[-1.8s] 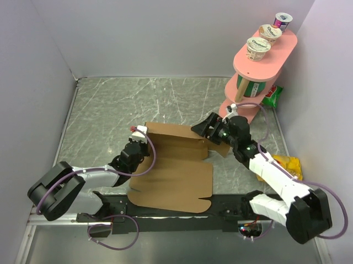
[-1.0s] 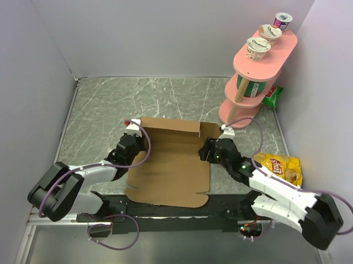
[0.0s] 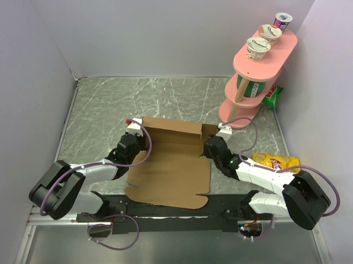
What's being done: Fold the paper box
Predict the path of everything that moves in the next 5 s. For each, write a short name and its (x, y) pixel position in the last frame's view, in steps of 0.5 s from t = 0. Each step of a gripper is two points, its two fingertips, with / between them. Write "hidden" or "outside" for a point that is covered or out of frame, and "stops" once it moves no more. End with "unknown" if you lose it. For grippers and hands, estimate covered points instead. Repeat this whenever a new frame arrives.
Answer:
brown cardboard box: (170, 161) (170, 161) (169, 161) (170, 162) (169, 162) (167, 164) (167, 164) (163, 165) (159, 165) (162, 166) (165, 167)
robot's right gripper: (205, 145)/(209, 146) (198, 146)/(202, 146) (191, 144)/(195, 144) (183, 152)/(198, 152) (188, 171)/(201, 162) (202, 121)/(217, 118) (213, 140)/(226, 141) (199, 144)/(212, 144) (194, 145)/(208, 143) (191, 158)/(203, 151) (190, 163)/(200, 154)

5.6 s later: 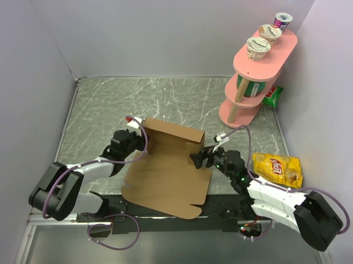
brown cardboard box: (168, 168) (174, 164) (178, 162) (181, 161) (183, 161) (180, 162) (176, 163) (177, 162) (179, 162) stops
robot's left gripper: (149, 137)/(149, 137) (150, 137)/(150, 137) (151, 137)/(151, 137) (152, 138)/(152, 138) (153, 138)/(154, 138) (157, 134)/(157, 135) (154, 134)/(154, 134) (154, 134)/(155, 134) (155, 137)/(155, 138) (153, 136)/(153, 136) (151, 135)/(152, 136)
robot's right gripper: (190, 154)/(204, 147) (198, 141)/(206, 139) (203, 135)/(207, 135) (206, 135)/(208, 135) (208, 133)/(210, 134) (204, 138)/(221, 140) (201, 144)/(218, 143) (202, 147)/(214, 145) (205, 137)/(212, 136) (207, 134)/(210, 134) (206, 134)/(215, 134)

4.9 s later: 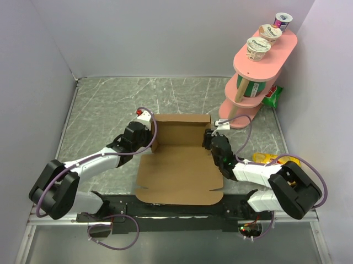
brown cardboard box: (180, 160) (178, 162) (175, 164) (175, 164) (179, 163) (180, 163) (178, 164) (175, 165) (173, 166) stops
robot's right gripper: (205, 133)/(214, 133) (206, 136)/(214, 136) (204, 136)/(215, 135) (205, 140)/(209, 140) (208, 136)/(210, 136) (209, 135)/(210, 135) (210, 137)/(211, 138) (209, 140)/(210, 140) (210, 142)/(211, 142) (214, 146)/(215, 147) (209, 142)/(224, 149)

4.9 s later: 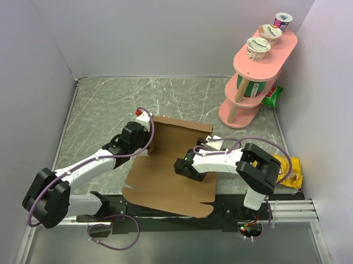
brown cardboard box: (172, 167) (171, 161) (170, 156) (169, 160) (169, 163) (169, 163) (169, 163) (171, 162) (174, 162) (178, 158) (194, 143)
robot's left gripper: (150, 137)/(150, 137) (150, 133)/(151, 133) (157, 135)/(158, 135) (148, 145)/(157, 150) (155, 104)/(169, 112) (117, 82)/(134, 82) (95, 113)/(111, 107) (96, 118)/(111, 112) (104, 120)/(120, 117) (115, 128)/(131, 126) (141, 116)/(155, 125)
robot's right gripper: (210, 142)/(224, 149) (203, 143)/(222, 149) (211, 141)/(232, 147) (226, 128)/(246, 137) (226, 131)/(249, 133) (190, 132)/(206, 117) (167, 169)/(173, 148) (163, 158)/(170, 148) (182, 153)/(186, 150) (190, 153)/(194, 153) (203, 140)/(213, 146)

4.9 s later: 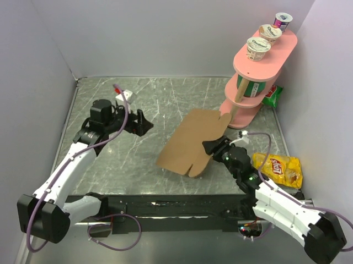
brown cardboard box: (194, 143) (194, 143) (193, 143) (192, 142) (186, 141) (180, 139) (182, 143) stops
robot's left gripper: (138, 117)/(152, 124) (166, 125)/(176, 144) (189, 121)/(202, 138) (185, 132)/(197, 150) (178, 138)/(179, 139) (159, 126)/(159, 127) (158, 129)/(158, 130) stops
robot's right gripper: (204, 142)/(211, 146) (203, 124)/(216, 131) (196, 121)/(209, 128) (192, 110)/(205, 118) (198, 107)/(213, 111) (214, 120)/(229, 112) (213, 127)/(226, 117) (212, 124)/(225, 114) (207, 138)/(221, 133) (205, 146)/(217, 142) (205, 147)/(212, 145)

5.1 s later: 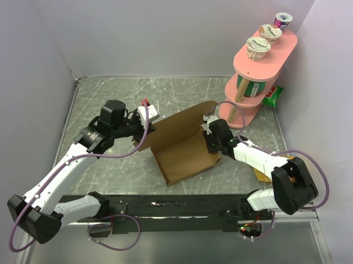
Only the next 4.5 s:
brown cardboard box: (180, 143) (178, 141) (177, 138) (184, 138) (183, 138) (183, 146) (184, 149) (182, 151) (179, 149) (180, 148)
robot's right gripper: (208, 146)/(211, 145) (208, 144)/(208, 144) (204, 146)/(214, 143) (204, 144)/(221, 140) (207, 140)/(222, 135) (212, 124)/(229, 115) (206, 124)/(220, 111) (211, 124)/(215, 120) (210, 125)/(212, 124) (207, 127)/(207, 127)

